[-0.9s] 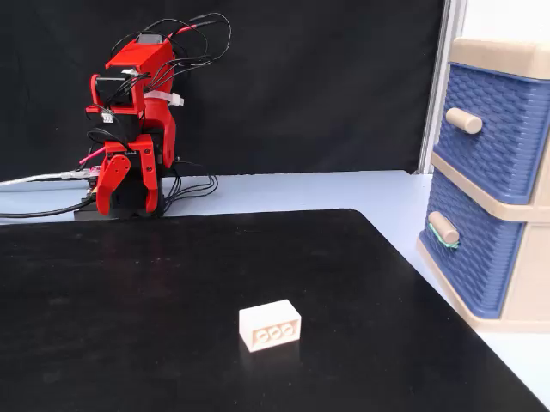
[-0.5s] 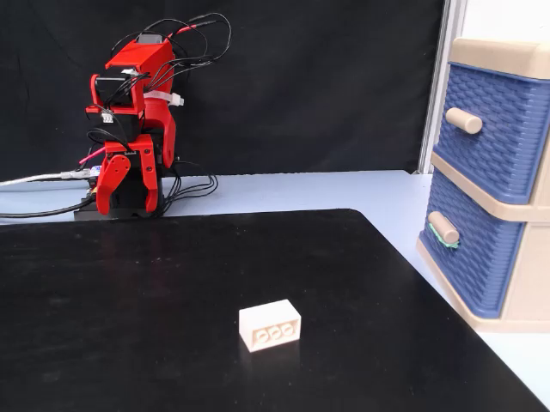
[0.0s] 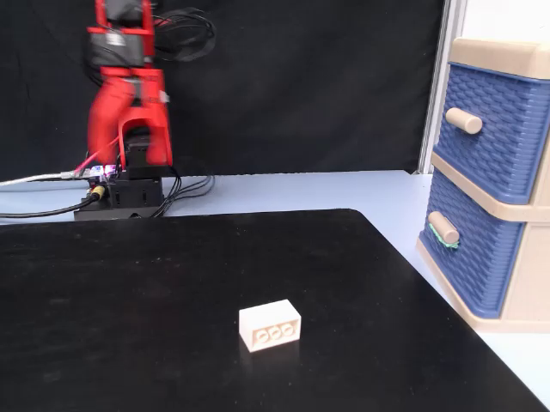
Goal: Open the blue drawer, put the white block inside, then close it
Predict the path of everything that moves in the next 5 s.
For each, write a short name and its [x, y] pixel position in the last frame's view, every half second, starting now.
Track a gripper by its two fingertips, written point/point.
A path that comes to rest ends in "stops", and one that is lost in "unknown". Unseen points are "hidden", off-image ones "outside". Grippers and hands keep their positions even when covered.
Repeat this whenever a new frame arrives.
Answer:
white toy block: [270, 325] [270, 325] [270, 325] [270, 325] [270, 325] [270, 325] [270, 325] [270, 325] [312, 251] [355, 177] [403, 134]
blue drawer with green-marked handle: [493, 239] [493, 239] [493, 239] [493, 239] [484, 240] [445, 239] stops
red robot gripper: [157, 163]/[102, 165] [370, 201]/[347, 248] [425, 207]/[410, 255] [450, 203]/[441, 247] [443, 219]/[431, 246] [327, 212]/[315, 228] [303, 158]/[270, 185] [252, 312]/[224, 289] [311, 240]/[277, 236] [371, 168]/[329, 182] [427, 124]/[384, 153]

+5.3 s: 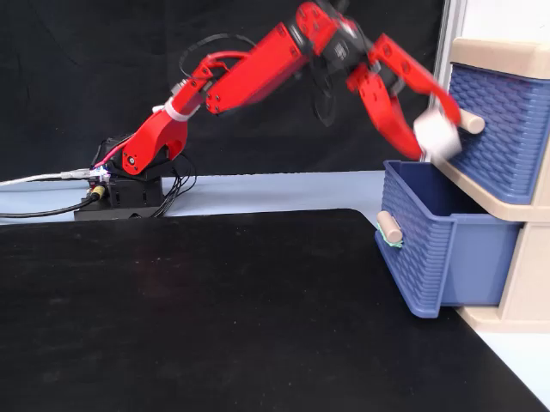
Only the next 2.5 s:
blue drawer with green-marked handle: [445, 239] [445, 239] [458, 239] [486, 239] [493, 239] [493, 239]
red robot gripper: [458, 121]/[418, 157] [392, 112]/[338, 141] [411, 188]/[359, 209] [449, 225]/[398, 250] [301, 166]/[240, 174] [178, 185]/[123, 187]

